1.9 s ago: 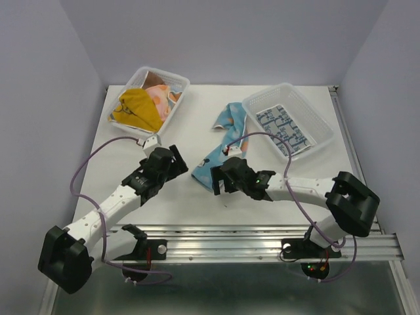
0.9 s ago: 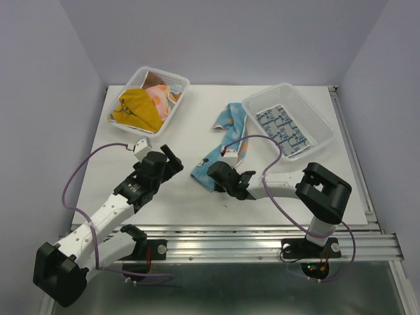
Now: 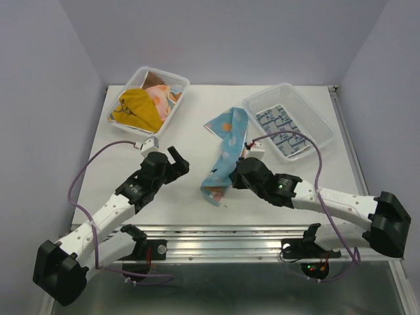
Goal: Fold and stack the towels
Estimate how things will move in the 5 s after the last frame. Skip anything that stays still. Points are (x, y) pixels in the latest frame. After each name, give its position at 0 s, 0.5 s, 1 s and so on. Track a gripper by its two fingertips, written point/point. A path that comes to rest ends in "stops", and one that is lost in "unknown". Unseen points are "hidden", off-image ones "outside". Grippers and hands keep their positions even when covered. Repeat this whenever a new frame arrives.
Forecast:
blue polka-dot towel: (226, 154) (235, 157) (237, 157) (236, 152) (225, 144) (213, 175) (220, 175) (216, 155) (214, 149) (215, 155) (215, 163)
robot's left gripper: (170, 172)/(188, 163) (201, 195)/(220, 197) (208, 200)/(225, 205) (211, 192)/(211, 192) (198, 135)/(198, 135) (189, 142)/(189, 142) (198, 130)/(198, 130) (193, 107)/(193, 107) (192, 105)/(192, 105) (191, 134)/(191, 134) (194, 152)/(194, 152)
robot's right gripper: (231, 174)/(231, 174) (264, 189)/(264, 189) (261, 187)/(261, 187) (260, 181)/(260, 181) (259, 137)/(259, 137) (257, 134)/(257, 134) (250, 127)/(250, 127) (246, 114)/(246, 114) (242, 105)/(242, 105) (239, 126)/(239, 126) (241, 154)/(241, 154)

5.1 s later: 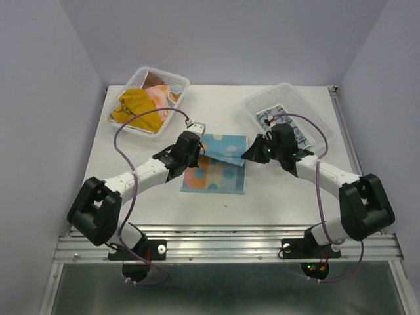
robot's left gripper: (194, 156)/(194, 156) (193, 172)/(193, 172) (191, 181)/(191, 181) (180, 187)/(201, 191) (187, 166)/(209, 168) (185, 138)/(206, 138) (181, 138)/(194, 138) (189, 139)/(194, 139) stops
robot's right gripper: (241, 157)/(241, 157) (241, 167)/(241, 167) (242, 177)/(242, 177) (240, 182)/(246, 183) (239, 175)/(255, 176) (237, 151)/(255, 152) (235, 145)/(254, 147) (234, 142)/(253, 145) (235, 139)/(251, 142) (239, 141)/(249, 143) (243, 142)/(243, 142)

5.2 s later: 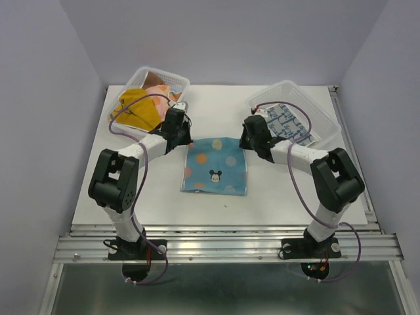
blue polka-dot towel: (215, 166) (215, 173) (214, 176) (214, 179) (214, 180) (214, 181) (225, 177) (239, 172) (251, 168) (261, 169) (271, 169)
robot's left gripper: (190, 139)/(190, 139) (187, 159)/(187, 159) (183, 168)/(183, 168) (182, 181)/(182, 181) (172, 189)/(191, 183) (170, 178)/(190, 171) (169, 178)/(189, 171) (169, 177)/(189, 171) (170, 177)/(190, 171) (169, 175)/(189, 170) (170, 172)/(191, 168)
robot's right gripper: (241, 141)/(241, 141) (243, 160)/(243, 160) (241, 170)/(241, 170) (242, 183)/(242, 183) (236, 191)/(252, 193) (234, 182)/(251, 183) (236, 185)/(241, 185) (251, 176)/(252, 175) (273, 161)/(274, 160) (277, 161)/(278, 160) (296, 155)/(297, 154)

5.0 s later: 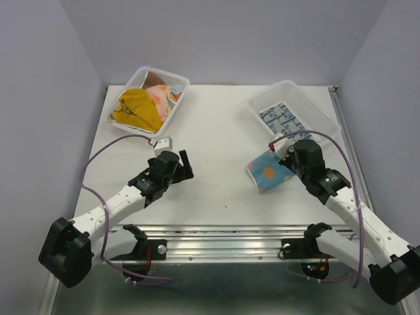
blue polka-dot towel: (271, 169) (289, 170) (316, 162) (322, 151) (314, 143) (303, 137) (295, 133) (292, 131) (289, 129) stops
robot's left gripper: (170, 172)/(191, 168) (170, 171)/(190, 167) (167, 171)/(187, 166) (162, 172)/(183, 167) (162, 173)/(183, 167) (163, 172)/(183, 167) (163, 174)/(183, 169) (162, 173)/(183, 168) (164, 149)/(185, 142) (136, 107)/(155, 95) (124, 102)/(140, 90)
robot's right gripper: (296, 155)/(297, 154) (306, 144)/(307, 143) (328, 132)/(329, 130) (324, 117)/(324, 116) (305, 112)/(305, 110) (296, 113)/(296, 112) (289, 113)/(289, 111) (284, 118)/(290, 101) (286, 93)/(304, 77) (284, 76)/(300, 75) (249, 109)/(267, 113)

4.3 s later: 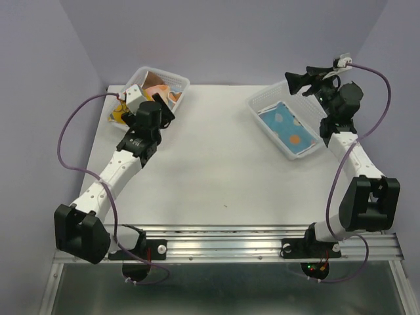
yellow towel: (137, 110) (137, 110) (137, 110) (137, 110) (138, 110) (142, 101) (197, 116) (222, 143) (212, 157) (203, 168) (204, 168)
robot's left gripper: (146, 121)/(166, 109) (122, 100)/(139, 87) (120, 99)/(136, 87) (125, 105)/(137, 96) (134, 97)/(134, 97) (133, 77)/(133, 77) (186, 75)/(186, 75) (190, 128)/(201, 124) (177, 151)/(195, 145) (176, 183)/(191, 177) (183, 193)/(199, 188)
robot's right gripper: (287, 72)/(307, 67) (262, 100)/(278, 104) (250, 115)/(269, 118) (251, 119)/(270, 122) (253, 122)/(273, 124) (258, 132)/(277, 135) (268, 142)/(287, 147) (268, 155)/(287, 160) (237, 177)/(257, 174) (223, 208)/(239, 199) (236, 188)/(236, 188)

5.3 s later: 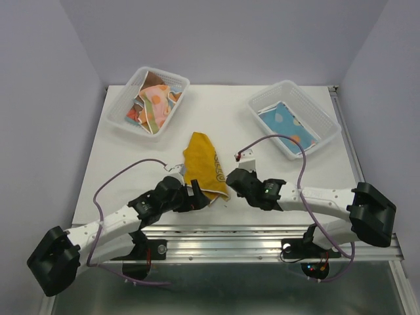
yellow towel: (204, 167) (203, 167) (203, 167) (209, 156) (204, 138) (200, 119) (215, 150) (218, 156) stops
robot's left gripper: (191, 203)/(208, 201) (205, 197)/(213, 197) (206, 197)/(206, 197) (183, 158)/(183, 158) (150, 117)/(150, 117) (172, 145)/(172, 145) (183, 180)/(204, 176) (147, 178)/(163, 164) (148, 179)/(163, 165) (152, 180)/(167, 167) (155, 182)/(171, 170)
robot's right gripper: (240, 182)/(241, 182) (223, 198)/(229, 195) (223, 195)/(224, 194) (247, 159)/(247, 159) (266, 115)/(266, 115) (266, 118)/(268, 117) (248, 145)/(269, 140) (195, 210)/(209, 193) (187, 216)/(196, 203) (190, 211)/(196, 203) (201, 208)/(201, 208)

